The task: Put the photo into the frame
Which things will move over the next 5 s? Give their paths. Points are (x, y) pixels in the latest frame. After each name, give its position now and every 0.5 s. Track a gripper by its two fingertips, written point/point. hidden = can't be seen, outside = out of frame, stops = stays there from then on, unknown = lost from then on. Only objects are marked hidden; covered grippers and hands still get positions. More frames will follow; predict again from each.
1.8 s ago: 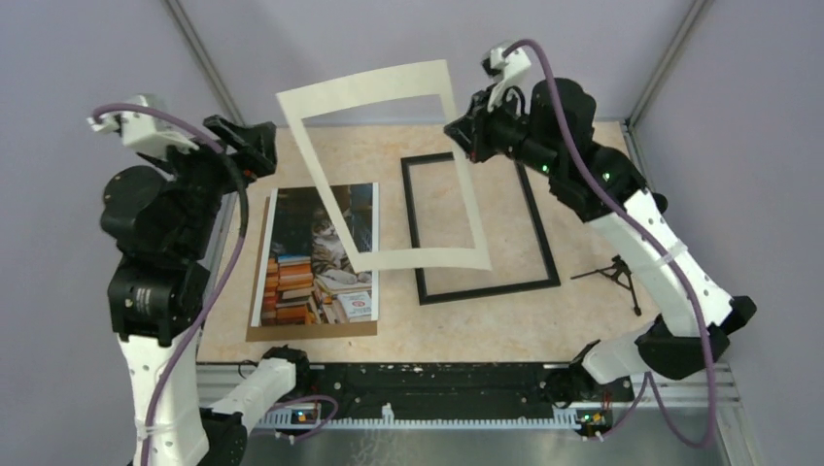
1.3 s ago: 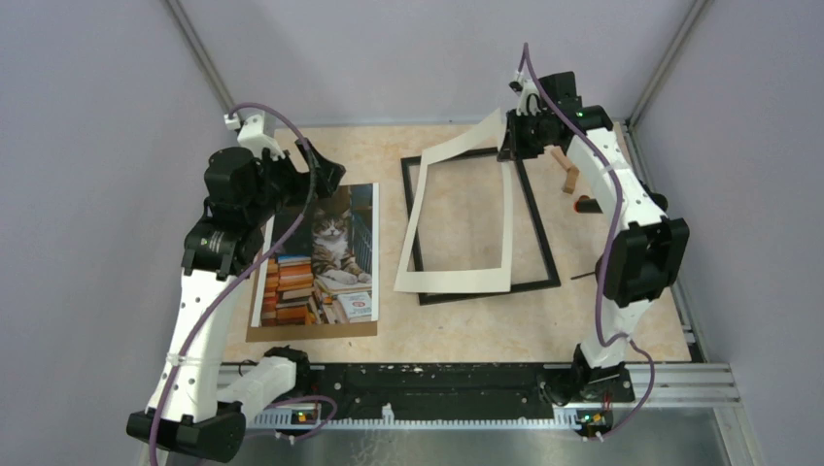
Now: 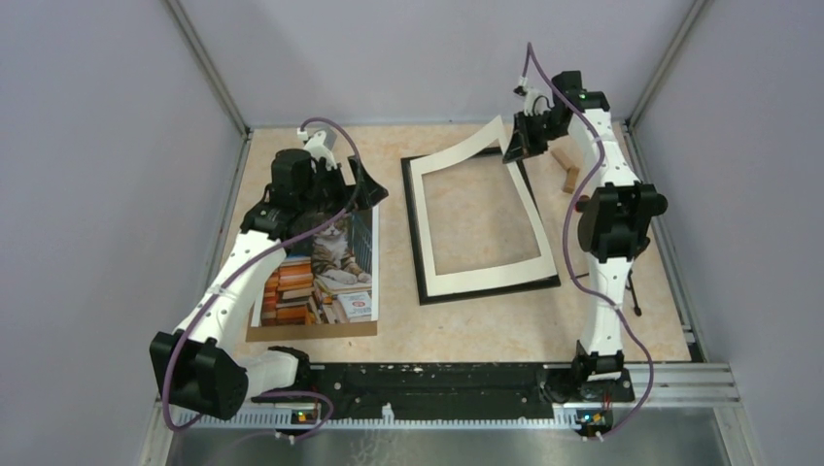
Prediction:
robot's left gripper: (357, 196)/(386, 191) (358, 196)/(387, 192) (363, 199)/(392, 195) (359, 205)/(389, 205) (368, 219)/(397, 219) (375, 232)/(402, 231) (376, 232)/(403, 231) (376, 232)/(403, 231) (376, 232)/(403, 231) (343, 240)/(376, 232) (320, 297)/(346, 276)
robot's right gripper: (504, 162)/(504, 162) (499, 167)/(500, 167) (494, 173)/(522, 173) (513, 163)/(551, 160) (486, 264)/(508, 266) (489, 277)/(505, 279) (492, 288)/(510, 290) (492, 284)/(509, 286) (491, 278)/(508, 280) (436, 262)/(458, 264) (372, 297)/(385, 303)

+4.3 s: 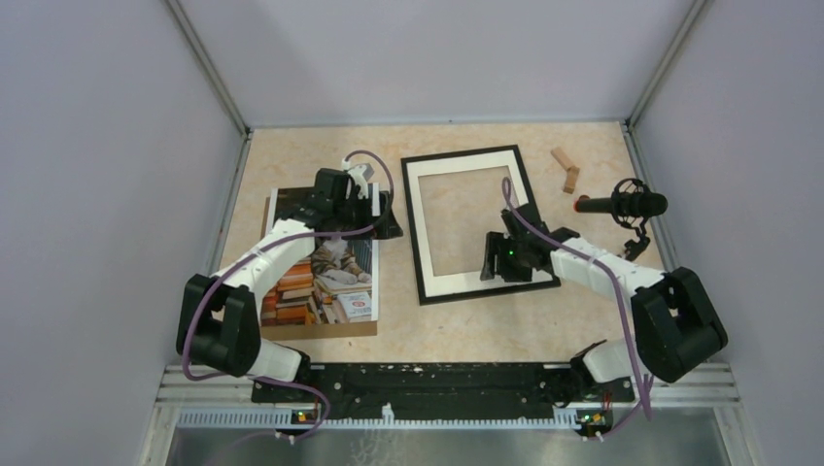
cat photo: (319, 255) (319, 255) (319, 255) (319, 255) (319, 255) (327, 252) (448, 188) (512, 158) (496, 198) (484, 216) (483, 216)
robot's left gripper: (373, 233)/(401, 232) (308, 272)/(337, 252) (326, 299)/(350, 277) (330, 297)/(352, 273) (330, 296)/(352, 273) (326, 278)/(352, 257) (321, 232)/(350, 218) (328, 240)/(356, 227) (326, 240)/(355, 228) stops
robot's right gripper: (482, 276)/(503, 278) (387, 283)/(402, 288) (371, 304)/(384, 311) (365, 303)/(376, 311) (363, 300)/(370, 306) (357, 281)/(357, 281) (499, 189)/(499, 189) (531, 148)/(531, 148) (465, 239)/(465, 239) (448, 245)/(448, 245) (440, 243)/(440, 243)

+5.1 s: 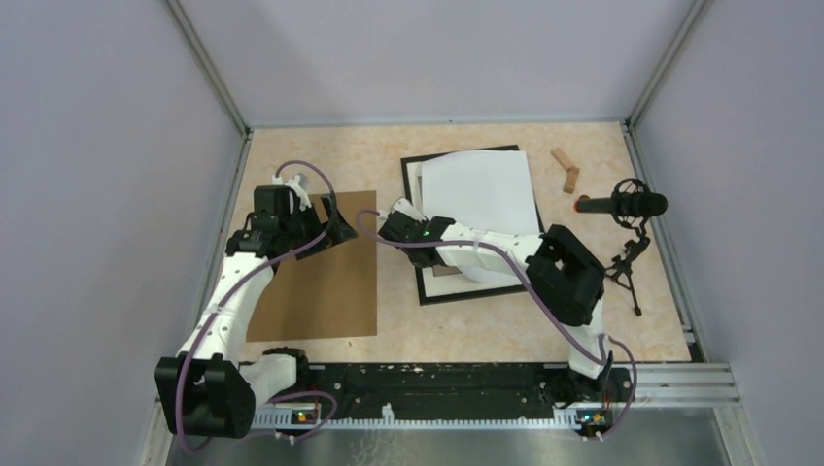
robot's left gripper: (327, 246)/(356, 234) (328, 247)/(357, 235) (328, 247)/(357, 235) (328, 247)/(357, 235) (328, 247)/(357, 236) (334, 250)/(362, 239) (306, 264)/(332, 241) (244, 250)/(275, 233) (242, 254)/(272, 238) (248, 256)/(276, 237) (276, 251)/(300, 231)
robot's right gripper: (443, 245)/(443, 245) (445, 244)/(445, 244) (448, 246)/(448, 246) (449, 247)/(449, 247) (434, 262)/(455, 244) (422, 257)/(447, 250) (379, 278)/(400, 282) (367, 273)/(394, 277) (359, 264)/(388, 268) (344, 262)/(375, 267) (373, 246)/(403, 250)

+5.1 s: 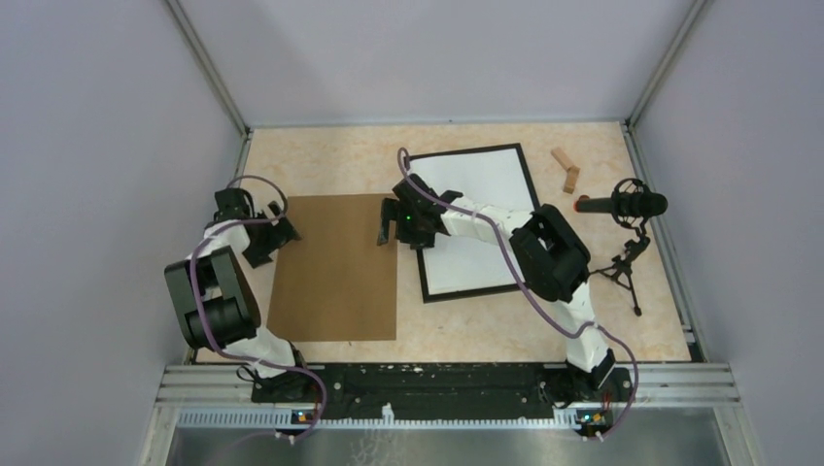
cat photo: (480, 220) (480, 220) (483, 219) (492, 219) (503, 219) stops
brown backing board: (336, 268) (331, 268) (346, 267) (368, 267) (380, 268) (380, 268) (380, 268) (378, 268) (377, 268) (369, 264) (358, 259)
black picture frame: (480, 220) (480, 220) (483, 219) (492, 219) (503, 219) stops
robot's left gripper: (273, 258)/(299, 238) (269, 265)/(295, 244) (273, 266)/(298, 244) (315, 267)/(337, 243) (310, 287)/(334, 263) (316, 292)/(338, 267) (317, 295)/(339, 268) (312, 291)/(331, 263) (307, 296)/(328, 268) (307, 295)/(329, 269) (288, 290)/(308, 262)
robot's right gripper: (379, 243)/(409, 247) (372, 253)/(403, 256) (357, 252)/(387, 257) (363, 220)/(394, 226) (420, 300)/(455, 299) (418, 305)/(452, 310) (412, 306)/(445, 310) (358, 278)/(385, 284) (403, 296)/(437, 300) (408, 300)/(440, 305) (388, 278)/(418, 283)

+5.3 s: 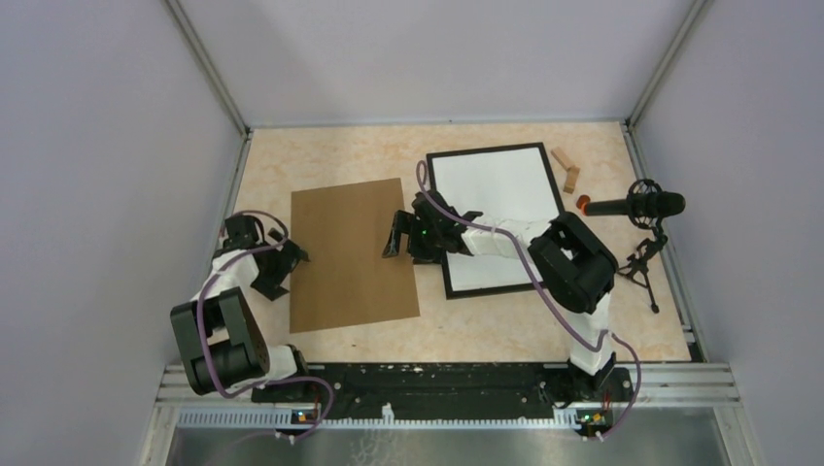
brown backing board: (350, 255) (349, 247) (368, 231) (431, 234) (454, 241) (476, 235) (487, 232) (487, 232) (487, 232) (489, 232) (496, 222)
robot's left gripper: (288, 289)/(308, 261) (282, 282)/(302, 255) (310, 273)/(333, 249) (377, 278)/(400, 256) (405, 284)/(432, 263) (424, 256)/(451, 237) (441, 238)/(468, 220) (408, 269)/(427, 258) (430, 268)/(436, 264) (437, 265)/(440, 261) (443, 253)/(443, 253)
robot's right gripper: (385, 255)/(413, 261) (376, 251)/(400, 260) (397, 218)/(419, 232) (467, 215)/(491, 229) (493, 224)/(518, 236) (508, 235)/(536, 246) (512, 225)/(542, 234) (516, 230)/(548, 237) (519, 224)/(552, 230) (520, 225)/(554, 231) (522, 217)/(556, 223)

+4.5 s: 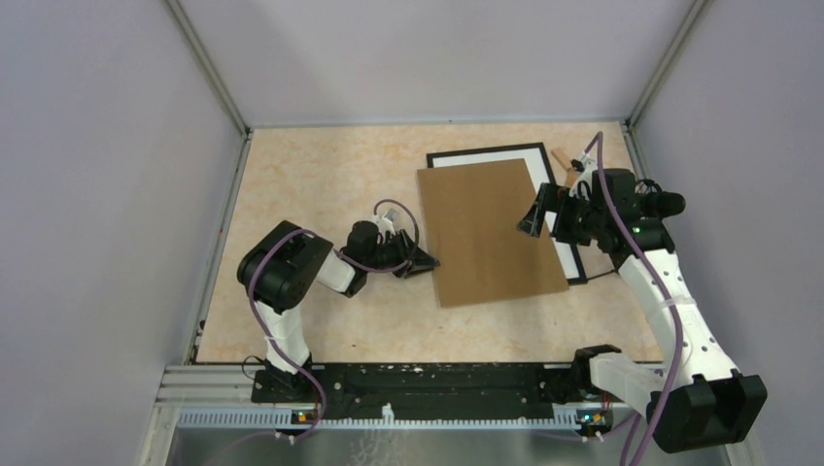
brown backing board: (489, 232) (497, 221) (501, 213) (502, 214) (504, 216) (505, 216) (505, 216) (488, 228) (465, 244) (451, 251) (447, 252)
black picture frame: (503, 219) (503, 219) (503, 219) (504, 218) (505, 216) (505, 216) (505, 216) (488, 228) (465, 244) (451, 252) (447, 254)
robot's left gripper: (437, 265)/(440, 261) (444, 252)/(444, 252) (451, 235)/(451, 235) (452, 239)/(452, 239) (445, 240)/(457, 235) (422, 228)/(447, 226) (431, 231)/(450, 229) (434, 237)/(444, 237) (388, 288)/(404, 285) (371, 207)/(403, 201) (400, 161)/(428, 164)
robot's right gripper: (520, 225)/(554, 231) (523, 217)/(556, 223) (523, 216)/(557, 222) (524, 216)/(558, 222) (522, 218)/(556, 224) (521, 225)/(555, 233) (516, 197)/(550, 204) (516, 205)/(551, 212) (507, 224)/(542, 232) (508, 281)/(543, 299) (499, 298)/(528, 320)

